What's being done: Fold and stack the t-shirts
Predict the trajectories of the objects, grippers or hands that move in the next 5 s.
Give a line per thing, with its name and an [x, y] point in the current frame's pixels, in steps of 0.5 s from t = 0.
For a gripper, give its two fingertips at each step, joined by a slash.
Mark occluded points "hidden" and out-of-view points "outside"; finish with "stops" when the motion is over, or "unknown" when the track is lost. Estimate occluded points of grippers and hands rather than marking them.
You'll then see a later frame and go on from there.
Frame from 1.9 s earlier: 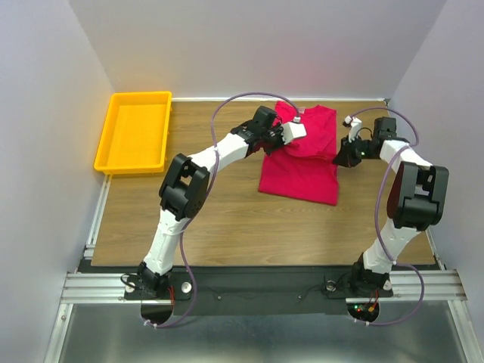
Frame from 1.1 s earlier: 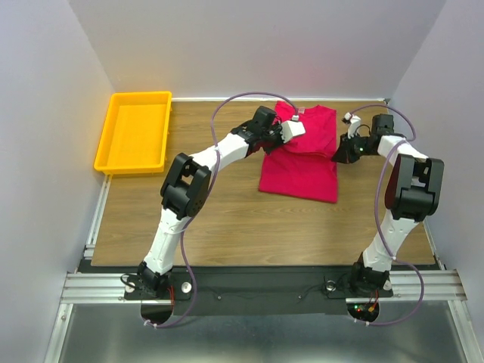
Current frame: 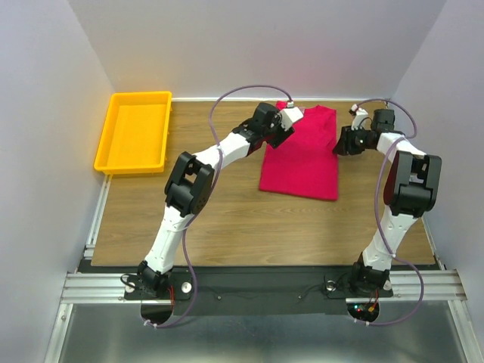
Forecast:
robot's left gripper: [275, 128]/[283, 139] [263, 119]/[274, 128] [247, 187]/[259, 195] [254, 184]/[255, 201] [265, 176]/[263, 191] [266, 179]/[264, 192] [267, 177]/[265, 188] [263, 169]/[262, 185] [263, 178]/[261, 194] [274, 183]/[271, 198] [281, 184]/[278, 200]
robot's right gripper: [333, 151]/[339, 150] [333, 145]/[339, 142] [330, 207]/[334, 192] [330, 208]/[332, 192] [328, 206]/[331, 191] [329, 204]/[331, 189] [332, 204]/[334, 189] [333, 206]/[335, 190] [332, 209]/[332, 192] stops

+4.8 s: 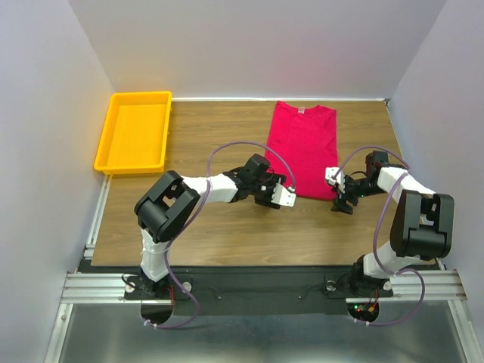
red t-shirt: [302, 152] [302, 152] [302, 152] [302, 152] [302, 152] [302, 154] [302, 156] [302, 160] [301, 166] [300, 172] [299, 172]
robot's left gripper: [279, 184]/[275, 200] [284, 183]/[281, 197] [283, 187]/[282, 190] [282, 188]/[282, 188] [283, 188]/[283, 188] [283, 189]/[283, 189] [282, 191]/[282, 191] [281, 194]/[281, 194] [283, 183]/[283, 183] [287, 168]/[287, 168] [287, 156]/[287, 156]
robot's right gripper: [330, 209]/[331, 192] [330, 209]/[331, 192] [330, 209]/[331, 192] [326, 208]/[326, 190] [324, 204]/[324, 189] [324, 193]/[324, 192] [324, 195]/[324, 195] [327, 194]/[327, 194] [328, 197]/[328, 197] [328, 190]/[328, 190] [329, 173]/[329, 173]

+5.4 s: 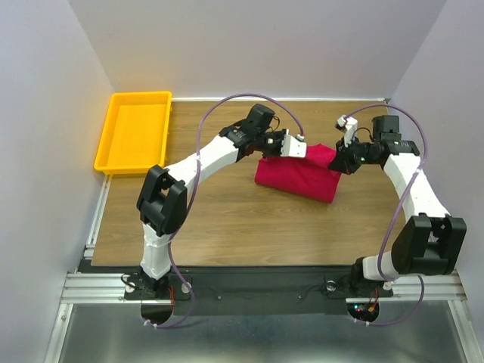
robot's left gripper: [287, 149]/[287, 149] [292, 141]/[292, 141] [293, 138]/[293, 138] [294, 135]/[294, 135] [294, 135]/[294, 135] [293, 138]/[293, 138] [293, 137]/[293, 137] [290, 118]/[295, 135] [274, 114]/[285, 129] [255, 146]/[268, 158] [265, 145]/[278, 155]
robot's right gripper: [329, 167]/[329, 167] [331, 163]/[331, 163] [331, 161]/[331, 161] [331, 159]/[331, 159] [330, 160]/[330, 160] [330, 158]/[330, 158] [329, 160]/[330, 160] [331, 152]/[343, 149] [338, 146]/[351, 145] [340, 156]/[343, 156] [340, 158]/[343, 158]

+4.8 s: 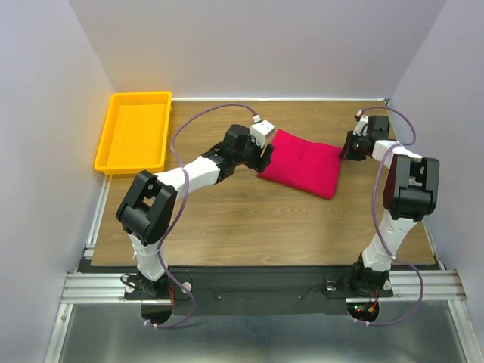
red t-shirt: [301, 163] [301, 163] [301, 163] [301, 163] [301, 163] [301, 163] [303, 163] [314, 161] [342, 154] [361, 148] [361, 148]
robot's left gripper: [258, 152]/[271, 162] [282, 133]/[294, 139] [283, 136]/[293, 137] [274, 137]/[284, 134] [257, 129]/[270, 127] [214, 109]/[231, 111] [201, 142]/[218, 143] [198, 151]/[215, 151] [200, 156]/[216, 157] [203, 157]/[219, 158] [205, 158]/[220, 159]
robot's right gripper: [341, 156]/[342, 156] [340, 156]/[346, 156] [333, 152]/[338, 152] [325, 164]/[329, 164] [330, 168]/[342, 170] [326, 178]/[338, 185] [324, 178]/[329, 182] [341, 174]/[341, 174] [374, 162]/[374, 162] [391, 153]/[392, 153] [390, 151]/[404, 149]

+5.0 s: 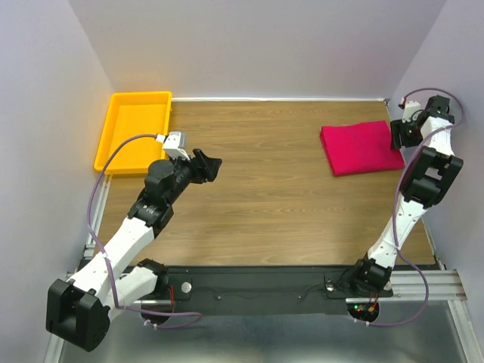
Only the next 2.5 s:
robot's left gripper: [204, 158]/[220, 159] [189, 153]/[211, 154] [181, 154]/[205, 154] [176, 159]/[201, 159] [167, 165]/[193, 163] [165, 165]/[192, 163]
robot's right gripper: [392, 149]/[405, 147] [396, 149]/[403, 147] [383, 153]/[396, 151] [374, 165]/[402, 162] [387, 167]/[415, 176] [392, 168]/[421, 179]

